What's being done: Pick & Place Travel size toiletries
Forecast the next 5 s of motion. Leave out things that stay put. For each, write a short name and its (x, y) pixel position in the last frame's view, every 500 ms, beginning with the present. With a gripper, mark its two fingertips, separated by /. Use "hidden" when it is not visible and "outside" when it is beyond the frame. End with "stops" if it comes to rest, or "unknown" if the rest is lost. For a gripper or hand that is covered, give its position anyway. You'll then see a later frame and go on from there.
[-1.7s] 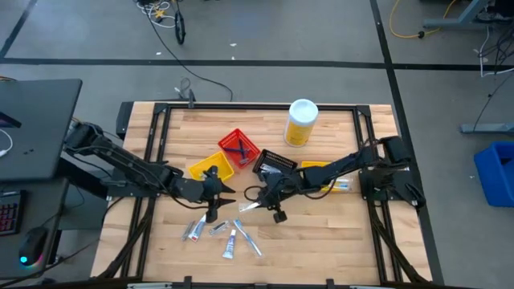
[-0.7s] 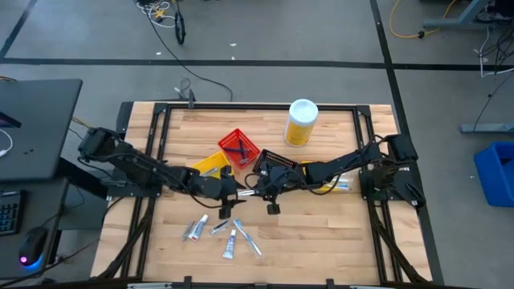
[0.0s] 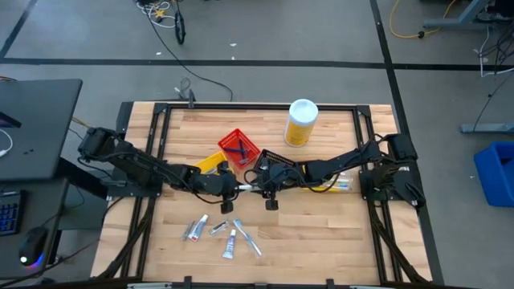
silver nail clipper: (245, 188) (216, 173) (207, 168) (209, 170) hidden hidden (208, 172) stops
light blue and red toothpaste tube: (198, 228) (198, 228) (198, 228) (198, 228) (198, 228) (198, 228) (198, 228) (198, 228) (198, 228) (213, 217) (228, 207)
robot's left gripper: (245, 186)/(245, 189) (213, 169)/(215, 172) (207, 170)/(209, 172) (206, 170)/(209, 173) (211, 167)/(215, 173) (207, 191)/(211, 197) (201, 216)/(205, 221) (199, 215)/(203, 222) (198, 219)/(203, 226) (200, 219)/(202, 223) (218, 214)/(220, 217)
robot's right gripper: (251, 191)/(251, 183) (254, 191)/(255, 178) (253, 190)/(254, 178) (253, 191)/(254, 178) (253, 190)/(254, 178) (253, 192)/(254, 179) (253, 194)/(254, 182) (254, 200)/(254, 186) (257, 201)/(258, 187) (261, 202)/(261, 189) (261, 204)/(261, 189)

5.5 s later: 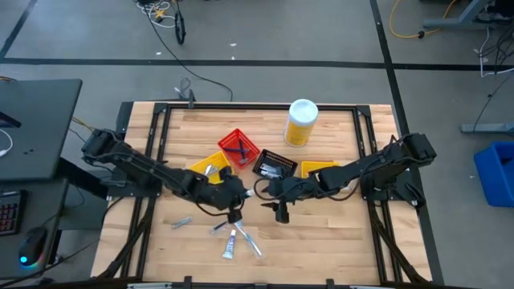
light blue and red toothpaste tube: (243, 196) (247, 189) (250, 182) (253, 175) (252, 167) (258, 162) (270, 163) (274, 165) stops
robot's left gripper: (249, 192)/(250, 196) (264, 181)/(265, 185) (260, 177)/(262, 181) (258, 171)/(260, 175) (256, 161)/(259, 165) (254, 150)/(259, 157) (247, 148)/(254, 157) (232, 162)/(237, 169) (227, 171)/(229, 178) (219, 175)/(220, 182) (221, 177)/(222, 184)
robot's right gripper: (262, 205)/(262, 192) (251, 198)/(253, 184) (247, 191)/(249, 181) (248, 183)/(249, 179) (251, 174)/(252, 173) (256, 165)/(256, 165) (282, 167)/(282, 167) (280, 174)/(282, 172) (276, 175)/(279, 169) (274, 179)/(276, 172) (270, 182)/(273, 170)

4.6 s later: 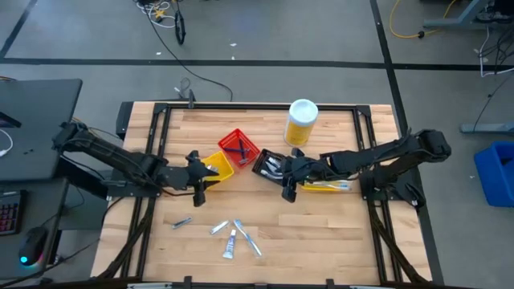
robot's left gripper: (219, 175)/(220, 181) (221, 177)/(222, 184) (224, 190)/(225, 197) (226, 201)/(226, 208) (223, 205)/(223, 212) (223, 204)/(223, 211) (223, 204)/(223, 211) (217, 207)/(218, 213) (221, 223)/(222, 229) (219, 222)/(220, 228) (222, 216)/(222, 219)
robot's right gripper: (273, 180)/(275, 171) (270, 184)/(273, 172) (263, 212)/(264, 198) (252, 238)/(253, 225) (249, 242)/(252, 230) (246, 241)/(248, 229) (247, 236)/(249, 228) (247, 236)/(249, 225) (246, 234)/(248, 220) stops

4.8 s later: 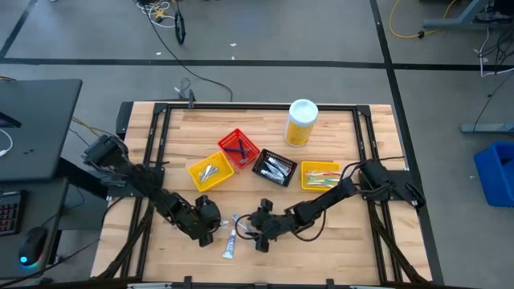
silver nail clipper: (219, 226) hidden hidden hidden hidden hidden (215, 178) stops
wrapped blue and white toothbrush: (248, 230) (248, 230) (248, 230) (248, 230) (249, 230) (249, 230) (249, 230) (249, 230) (248, 230) (248, 228) (251, 220)
robot's left gripper: (220, 222)/(220, 225) (217, 187)/(219, 189) (214, 170)/(216, 172) (211, 170)/(215, 174) (217, 171)/(222, 177) (222, 195)/(224, 202) (221, 218)/(222, 226) (220, 223)/(221, 232) stops
robot's right gripper: (246, 233)/(248, 220) (245, 232)/(247, 217) (245, 229)/(247, 215) (245, 230)/(247, 215) (248, 228)/(249, 213) (250, 227)/(251, 212) (249, 239)/(248, 222) (253, 243)/(253, 228) (248, 236)/(250, 223) (249, 233)/(250, 224) (252, 221)/(252, 220)

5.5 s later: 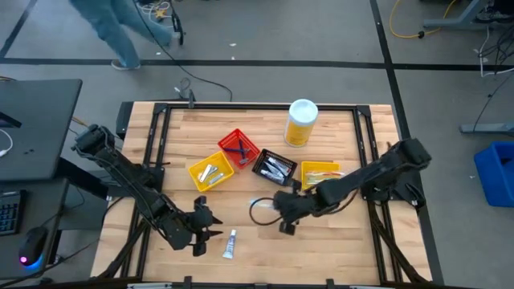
wrapped blue and white toothbrush: (273, 205) (293, 196) (312, 187) (328, 179) stops
robot's left gripper: (222, 223)/(222, 232) (225, 224)/(225, 233) (228, 218)/(228, 227) (229, 217)/(230, 226) (230, 216)/(230, 225) (228, 220)/(229, 229) (233, 233)/(235, 243) (231, 232)/(235, 242) (229, 232)/(233, 242) (229, 231)/(231, 238) (238, 218)/(239, 223)
robot's right gripper: (274, 208)/(274, 207) (331, 189)/(331, 187) (330, 187)/(331, 185) (327, 183)/(328, 177) (307, 187)/(309, 174) (272, 214)/(269, 199) (271, 216)/(268, 201) (270, 215)/(268, 201) (270, 216)/(268, 201) (270, 216)/(268, 201) (284, 209)/(283, 194)

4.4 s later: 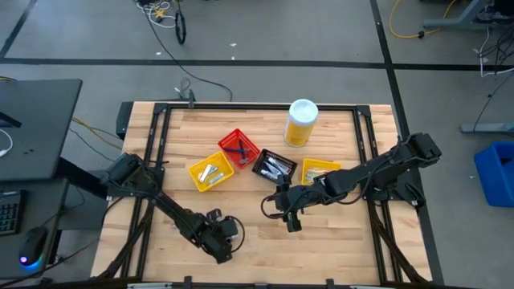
robot's left gripper: (228, 232)/(230, 239) (234, 223)/(236, 227) (269, 185)/(269, 190) (274, 159)/(274, 164) (273, 165)/(274, 171) (269, 172)/(268, 181) (228, 192)/(228, 202) (191, 211)/(194, 219) (179, 216)/(182, 224) stops
robot's right gripper: (270, 215)/(268, 201) (280, 212)/(278, 197) (299, 204)/(300, 191) (297, 201)/(299, 188) (292, 202)/(293, 190) (292, 204)/(294, 192) (291, 204)/(293, 193) (284, 206)/(286, 194) (279, 205)/(281, 195) stops

